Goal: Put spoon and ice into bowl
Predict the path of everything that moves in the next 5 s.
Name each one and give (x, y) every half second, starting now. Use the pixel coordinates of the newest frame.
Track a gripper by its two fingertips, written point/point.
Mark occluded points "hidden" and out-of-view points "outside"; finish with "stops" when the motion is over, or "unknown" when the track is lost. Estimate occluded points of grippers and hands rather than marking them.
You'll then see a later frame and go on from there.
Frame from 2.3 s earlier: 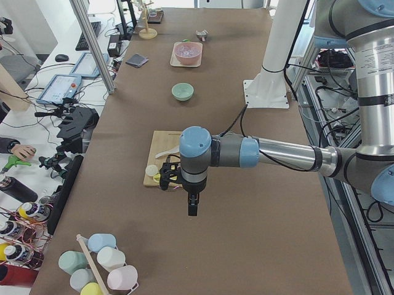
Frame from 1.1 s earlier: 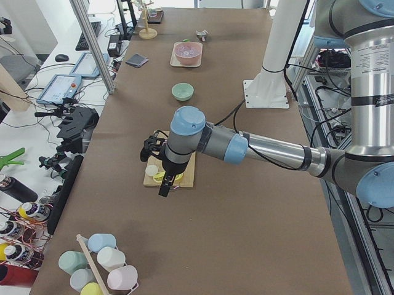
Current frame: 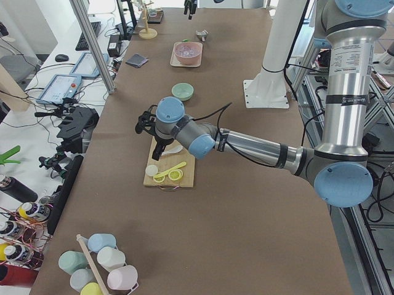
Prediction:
white spoon: (171, 151) (171, 151) (171, 151) (171, 151) (171, 151) (171, 151) (170, 149) (168, 137) (167, 126) (170, 113) (176, 98)
robot's left gripper: (158, 157)/(167, 139) (158, 154)/(161, 137) (161, 154)/(160, 140) (163, 161)/(162, 148) (164, 161)/(163, 150) (164, 159)/(164, 149) (165, 157)/(164, 151) (164, 153)/(164, 150) (161, 133)/(161, 130) (166, 108)/(165, 106) (173, 96)/(172, 94)
robot's right gripper: (189, 19)/(185, 14) (189, 33)/(187, 27) (188, 40)/(188, 33) (187, 43)/(188, 36) (187, 43)/(188, 36) (187, 43)/(188, 37) (187, 44)/(189, 37) (187, 44)/(189, 37) (187, 46)/(188, 39) (184, 49)/(185, 43) (183, 51)/(184, 45)

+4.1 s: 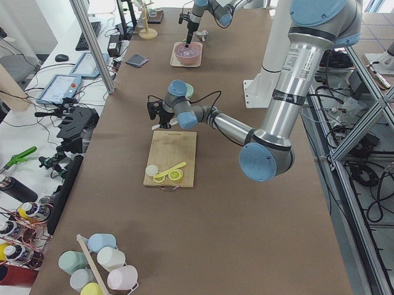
white spoon: (166, 124) (172, 109) (177, 94) stops
robot's left gripper: (161, 127)/(161, 124) (167, 104)/(166, 102) (174, 95)/(173, 93) (176, 94)/(175, 92) (179, 95)/(176, 87) (179, 99)/(177, 87) (178, 101)/(177, 88) (178, 101)/(177, 89) (177, 101)/(176, 89) (164, 109)/(167, 96) (145, 145)/(153, 131)
robot's right gripper: (186, 47)/(187, 40) (184, 50)/(185, 44) (183, 52)/(184, 45) (184, 53)/(184, 46) (184, 53)/(184, 46) (184, 54)/(185, 47) (185, 54)/(185, 49) (186, 55)/(186, 51) (185, 54)/(185, 52) (181, 53)/(182, 51) (178, 58)/(178, 56)

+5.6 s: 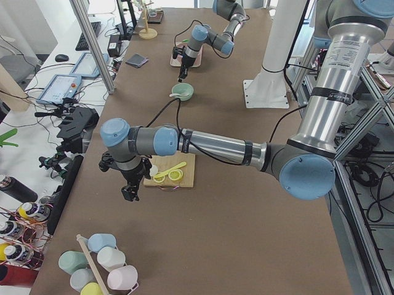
clear ice cube: (180, 82) (181, 84) (183, 86) (183, 89) (183, 92) stops
robot's left gripper: (137, 199)/(148, 179) (140, 207)/(150, 187) (146, 211)/(156, 190) (153, 223)/(160, 200) (153, 231)/(160, 207) (154, 232)/(160, 208) (154, 232)/(160, 207) (155, 230)/(161, 206) (156, 226)/(162, 202) (160, 225)/(166, 202) (169, 228)/(175, 204)
robot's right gripper: (179, 81)/(179, 79) (184, 93)/(184, 91) (183, 89)/(182, 81) (182, 75)/(181, 66) (181, 73)/(181, 64) (182, 69)/(181, 60) (175, 54)/(176, 46) (176, 34)/(176, 25) (187, 15)/(185, 7) (202, 4)/outside (209, 2)/outside

